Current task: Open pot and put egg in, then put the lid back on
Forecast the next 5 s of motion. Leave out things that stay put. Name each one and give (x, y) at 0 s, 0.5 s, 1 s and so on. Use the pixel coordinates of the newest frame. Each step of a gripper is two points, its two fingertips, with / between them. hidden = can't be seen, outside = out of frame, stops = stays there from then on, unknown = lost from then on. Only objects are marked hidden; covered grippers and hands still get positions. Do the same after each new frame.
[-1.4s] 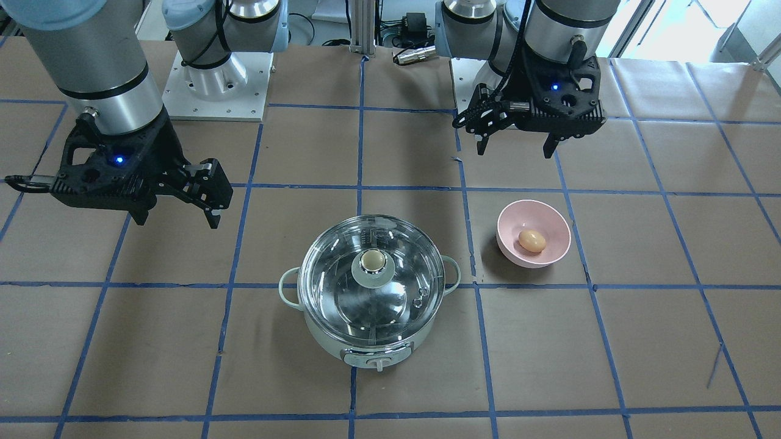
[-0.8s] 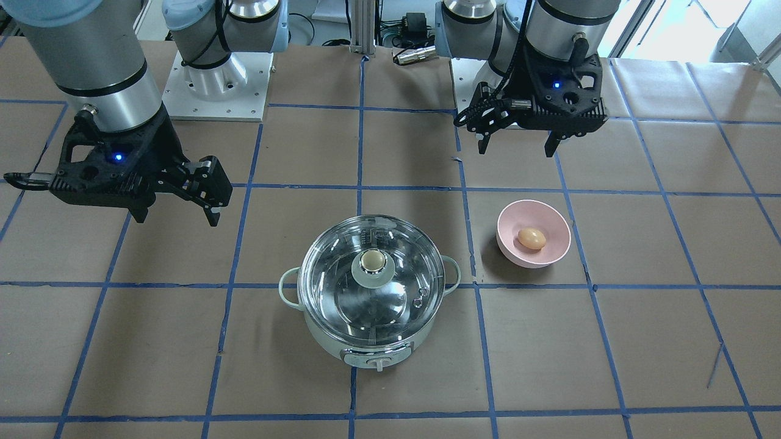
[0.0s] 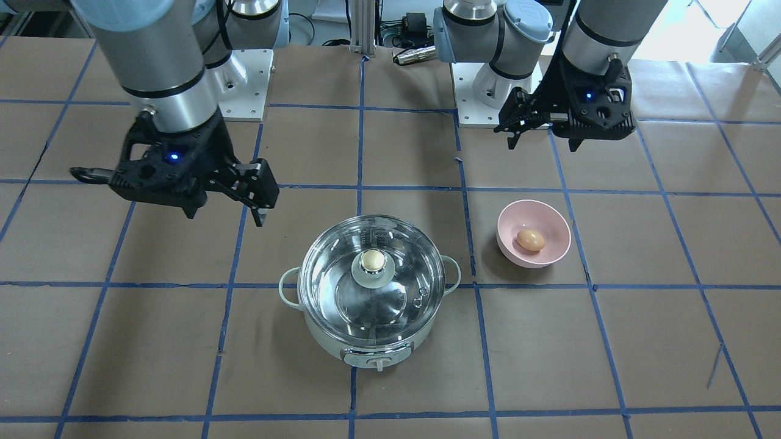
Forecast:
glass pot lid with knob: (372, 279) (372, 279) (372, 279) (372, 279) (372, 279) (372, 280) (371, 280) (326, 274) (282, 267) (240, 258) (198, 250)
robot's left gripper: (569, 150)/(514, 148) (577, 189)/(531, 188) (558, 221)/(517, 220) (551, 230)/(510, 227) (550, 232)/(509, 229) (547, 235)/(507, 232) (543, 241)/(504, 238) stops
robot's right gripper: (275, 230)/(214, 222) (362, 260)/(306, 250) (404, 275)/(352, 264) (405, 276)/(358, 267) (396, 271)/(358, 263) (384, 270)/(357, 265) (384, 270)/(356, 265) (367, 264)/(337, 258) (249, 244)/(216, 236) (209, 236)/(175, 229) (200, 235)/(166, 228)

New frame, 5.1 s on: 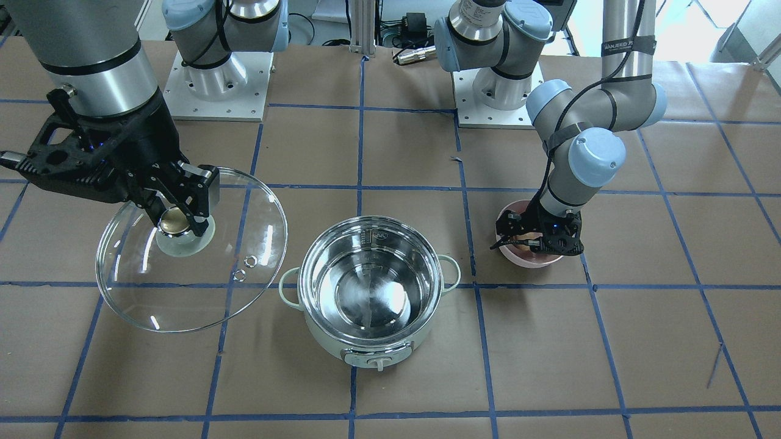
glass pot lid with knob: (192, 249) (187, 250) (183, 252) (182, 252) (185, 252) (188, 252) (189, 252) (190, 250) (188, 248) (181, 246) (173, 244)
brown egg: (531, 240) (531, 240) (531, 240) (531, 239) (531, 237) (531, 235) (510, 238) (471, 246) (435, 256) (406, 270) (378, 283)
robot's left gripper: (542, 242)/(505, 240) (541, 242)/(504, 239) (537, 242)/(506, 240) (531, 243)/(511, 242) (532, 244)/(512, 242) (538, 241)/(517, 240) (540, 217)/(517, 215) (516, 220)/(491, 220) (440, 261)/(413, 260) (401, 286)/(376, 284) (391, 289)/(368, 287)

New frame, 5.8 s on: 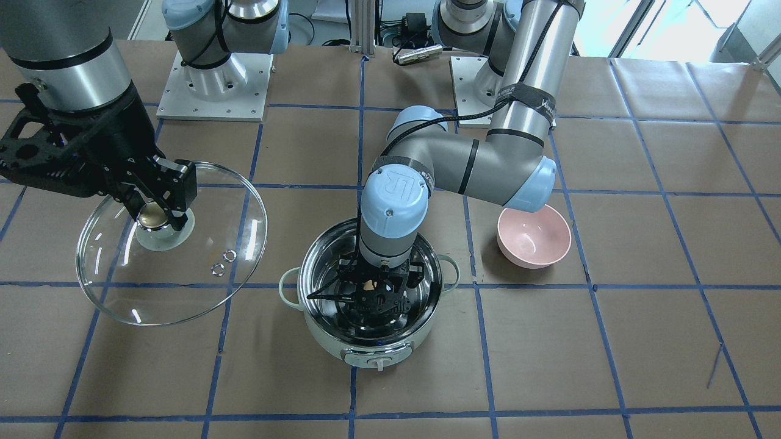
glass pot lid with knob: (172, 244) (177, 241) (185, 239) (242, 259) (298, 278) (341, 287) (376, 289) (374, 286) (372, 284) stops
robot's left gripper: (394, 289)/(363, 286) (403, 283)/(355, 278) (417, 244)/(365, 236) (461, 184)/(406, 176) (507, 163)/(449, 159) (531, 160)/(473, 153) (533, 158)/(475, 152) stops
robot's right gripper: (182, 229)/(148, 222) (184, 226)/(150, 219) (195, 222)/(160, 215) (263, 235)/(229, 229) (326, 266)/(294, 260) (369, 287)/(338, 282) (392, 277)/(362, 272) (387, 275)/(356, 269) (387, 275)/(354, 269) (384, 279)/(343, 272) (327, 270)/(267, 262)

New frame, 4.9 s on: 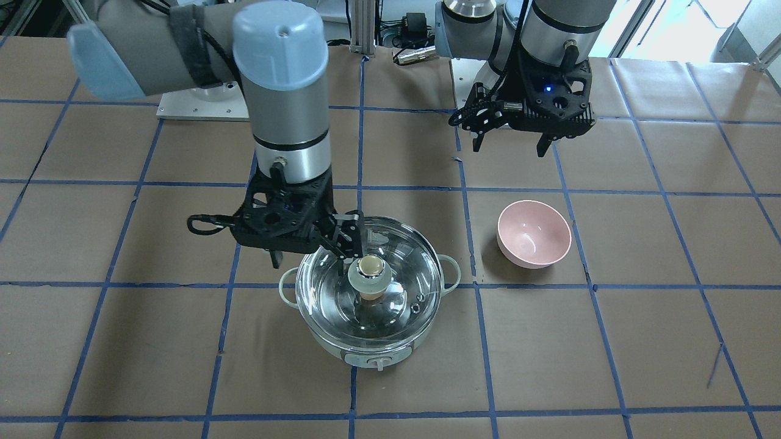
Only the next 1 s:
robot's right gripper: (335, 274)/(281, 267) (265, 249)/(203, 240) (243, 231)/(181, 225)

